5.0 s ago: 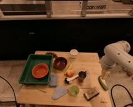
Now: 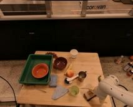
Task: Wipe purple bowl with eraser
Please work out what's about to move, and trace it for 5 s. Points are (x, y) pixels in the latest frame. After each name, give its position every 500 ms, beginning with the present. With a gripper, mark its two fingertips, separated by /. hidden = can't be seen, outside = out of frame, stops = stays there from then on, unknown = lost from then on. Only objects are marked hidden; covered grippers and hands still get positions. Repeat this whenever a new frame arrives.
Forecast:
wooden eraser: (91, 95) (91, 94) (90, 94) (90, 93) (89, 93) (89, 93) (88, 92) (88, 92) (87, 92) (87, 91) (86, 91)
robot's right gripper: (101, 103)/(90, 89) (101, 103)/(90, 91) (100, 102)/(92, 93) (97, 98)/(96, 97) (97, 97)/(96, 96) (97, 96)/(96, 95) (96, 94)/(96, 93) (95, 92)/(94, 91) (94, 92)/(91, 89) (92, 90)/(89, 87) (89, 87)/(87, 85)

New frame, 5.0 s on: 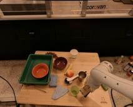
wooden eraser: (86, 91) (85, 88) (83, 86) (81, 83) (79, 81) (77, 78) (75, 76) (73, 73) (71, 71) (70, 68) (68, 66)
robot's right gripper: (89, 87)/(87, 85) (86, 85)/(85, 84) (84, 83)/(82, 82) (82, 80)/(81, 79) (79, 77)/(78, 76) (77, 73)/(76, 72) (74, 70)/(73, 69) (73, 68)/(72, 68) (71, 66)/(70, 65) (70, 64)/(69, 63) (69, 63)/(69, 62)

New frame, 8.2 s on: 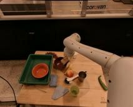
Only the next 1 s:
robot's right gripper: (67, 58)/(66, 57) (65, 59)/(64, 58) (64, 59)/(63, 58)

